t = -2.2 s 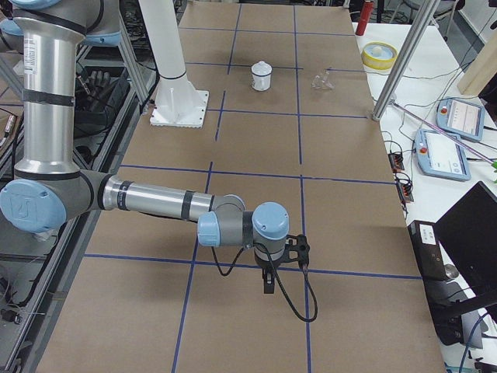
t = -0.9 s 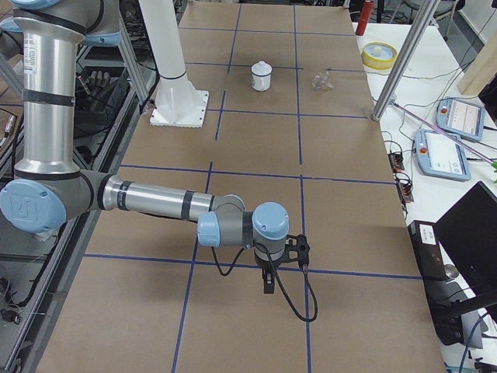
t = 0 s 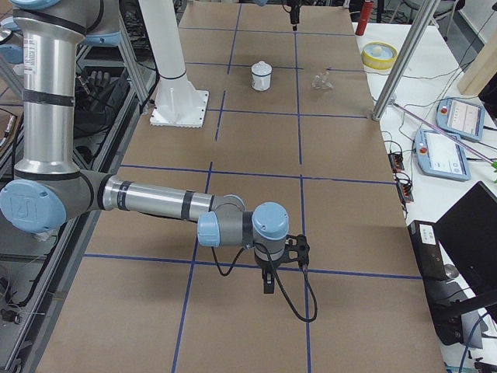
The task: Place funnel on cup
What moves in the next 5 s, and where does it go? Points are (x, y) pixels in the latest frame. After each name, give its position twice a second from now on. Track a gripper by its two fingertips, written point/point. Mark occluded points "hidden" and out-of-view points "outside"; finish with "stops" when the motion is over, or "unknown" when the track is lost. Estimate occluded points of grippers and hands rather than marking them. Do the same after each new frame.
white cup lid: (262, 68) (262, 68) (262, 68) (262, 68) (262, 67) (262, 66) (260, 65) (258, 63) (255, 61) (253, 62) (252, 65)
robot's left gripper: (296, 29)/(294, 35) (279, 51)/(279, 57) (263, 61)/(263, 69) (260, 64)/(261, 72) (259, 64)/(260, 72) (261, 66)/(261, 70) (264, 55)/(265, 58) (261, 39)/(261, 42) (254, 52)/(253, 55) (253, 64)/(253, 67) (252, 65)/(252, 69)

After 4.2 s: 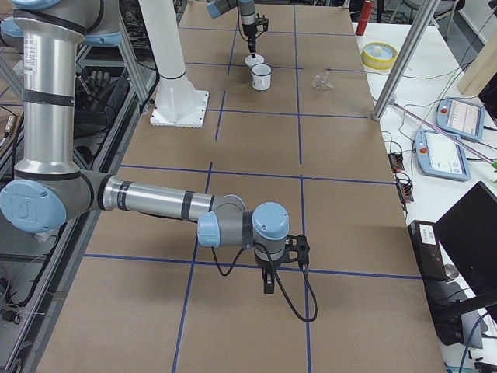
clear funnel: (322, 81) (322, 81) (322, 81) (322, 81) (322, 81) (322, 81) (322, 81) (322, 81) (325, 79) (322, 65) (312, 50)
robot's left gripper: (254, 58)/(253, 61) (253, 65)/(253, 68) (253, 64)/(252, 69) (259, 52)/(258, 58) (279, 47)/(285, 48) (302, 62)/(314, 57) (316, 76)/(329, 71) (320, 80)/(332, 75) (330, 75)/(331, 75) (334, 64)/(334, 63) (311, 38)/(312, 38)

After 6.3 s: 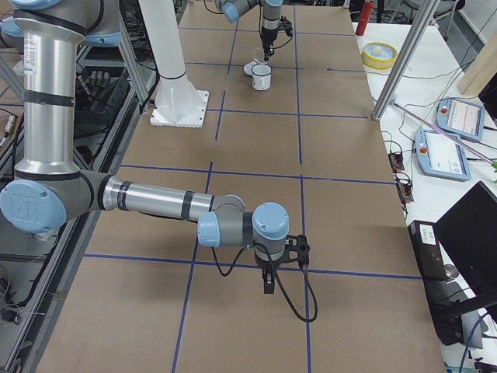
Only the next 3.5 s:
robot's left gripper: (265, 63)/(266, 64) (266, 71)/(266, 72) (264, 75)/(264, 76) (262, 74)/(263, 76) (274, 48)/(274, 57) (295, 11)/(292, 18) outside outside

